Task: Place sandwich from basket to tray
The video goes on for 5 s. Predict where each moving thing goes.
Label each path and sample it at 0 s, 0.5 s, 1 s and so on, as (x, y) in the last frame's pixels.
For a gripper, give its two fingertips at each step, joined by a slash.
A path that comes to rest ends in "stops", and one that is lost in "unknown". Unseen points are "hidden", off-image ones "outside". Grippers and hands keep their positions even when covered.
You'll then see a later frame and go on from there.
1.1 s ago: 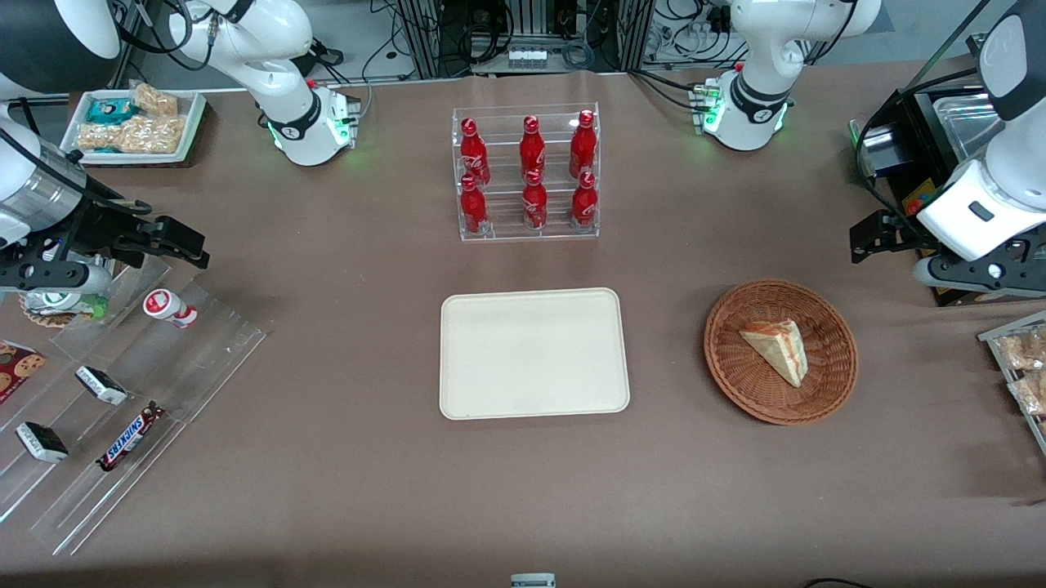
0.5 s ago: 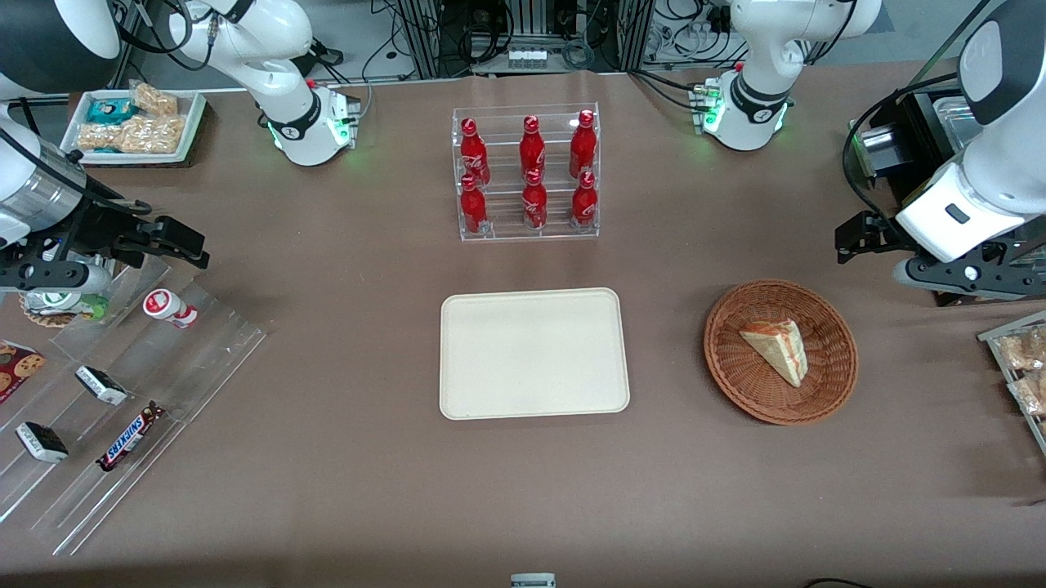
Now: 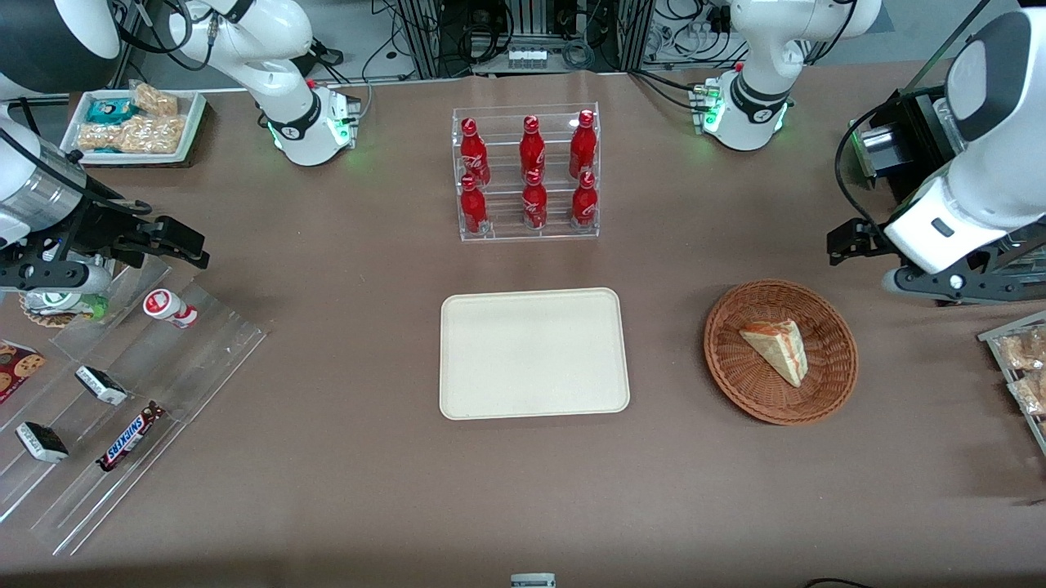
triangular sandwich: (778, 350) (778, 350) (778, 350) (778, 350) (778, 352) (753, 361) (643, 363) (570, 370) (541, 361) (532, 352) (532, 349)
gripper: (833, 260)/(898, 266) (796, 303)/(852, 308) (771, 329)/(817, 319) (770, 352)/(799, 321) (774, 350)/(786, 335) (759, 353)/(767, 346) (638, 343)/(644, 339) (556, 345)/(562, 343) (535, 332)/(541, 332) (528, 326)/(535, 326) (521, 327)/(542, 326)

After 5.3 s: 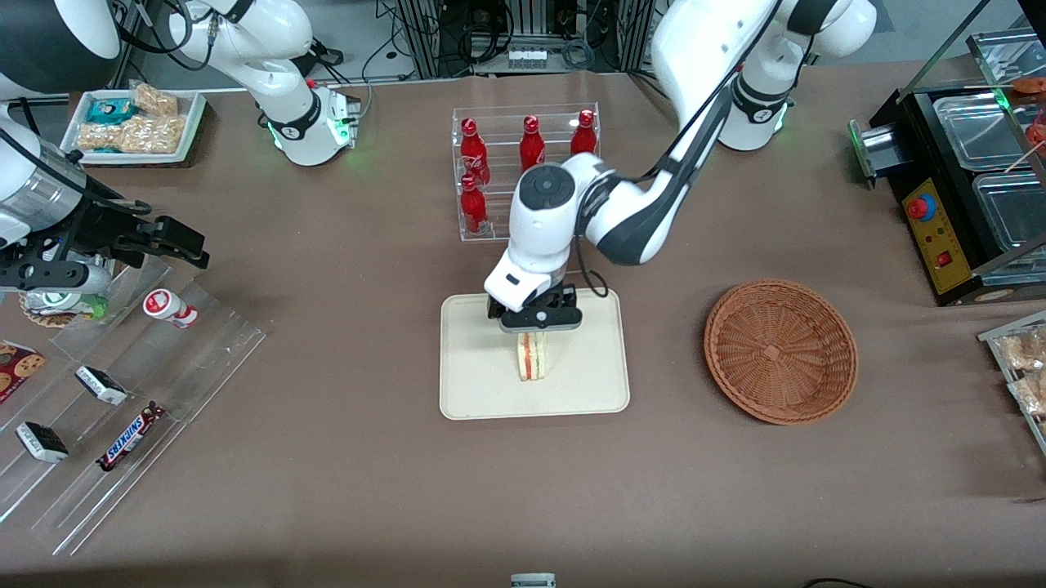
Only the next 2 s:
gripper: (506, 326)/(551, 323) (558, 312)/(611, 302) (669, 349)/(720, 327) (763, 315)/(818, 295) (818, 283)/(874, 264)

